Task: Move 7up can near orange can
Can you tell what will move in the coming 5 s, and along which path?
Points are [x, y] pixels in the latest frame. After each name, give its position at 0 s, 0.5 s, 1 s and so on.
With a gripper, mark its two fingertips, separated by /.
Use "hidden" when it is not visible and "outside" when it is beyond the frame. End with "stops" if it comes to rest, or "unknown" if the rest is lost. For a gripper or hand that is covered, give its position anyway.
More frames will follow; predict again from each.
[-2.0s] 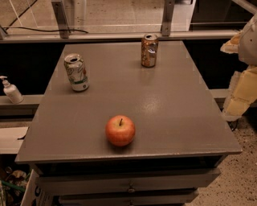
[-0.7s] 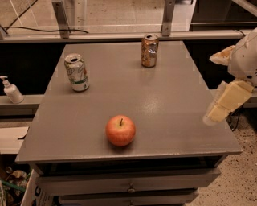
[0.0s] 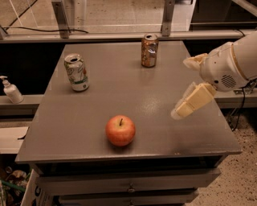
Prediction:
robot gripper with yellow fingers: [174, 115]/[185, 62] [169, 115]/[181, 63] [153, 112]/[169, 65] [136, 109]/[154, 66] [122, 107]/[141, 67] [111, 105]/[131, 67] [103, 103]/[123, 67] [95, 106]/[113, 68] [84, 106]/[103, 67] [74, 107]/[92, 66] [67, 101]/[82, 67]

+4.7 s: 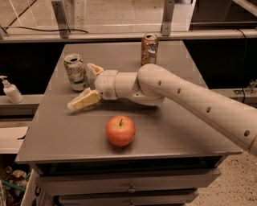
white and green 7up can: [77, 73] [71, 75] [66, 77] [72, 74] [84, 67] [100, 60] [118, 59] [132, 64] [145, 69] [155, 71] [161, 68]
robot gripper with yellow fingers: [70, 107]/[88, 65] [65, 98]/[79, 68] [60, 90]/[69, 72] [68, 86]/[76, 69] [80, 79]/[89, 62] [95, 74]/[104, 56] [112, 73]/[122, 56] [126, 77]/[136, 60] [139, 82]/[149, 65] [147, 83]/[159, 67] [153, 80]/[164, 65]

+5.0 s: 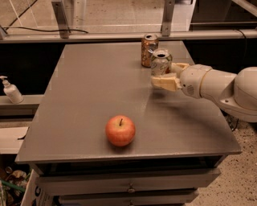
white and green 7up can: [161, 68] [169, 62] [177, 55] [175, 53] [171, 53] [167, 54] [165, 55] [166, 54] stops
robot gripper with yellow fingers: [153, 80]/[164, 65] [160, 72]/[173, 59] [167, 64]/[182, 53] [165, 62]/[178, 51] [162, 62]/[174, 51] [158, 63]/[171, 52] [157, 63]/[169, 52] [157, 63]/[170, 51] [155, 67]/[177, 48] [153, 71]/[186, 47] [163, 72]/[195, 47]

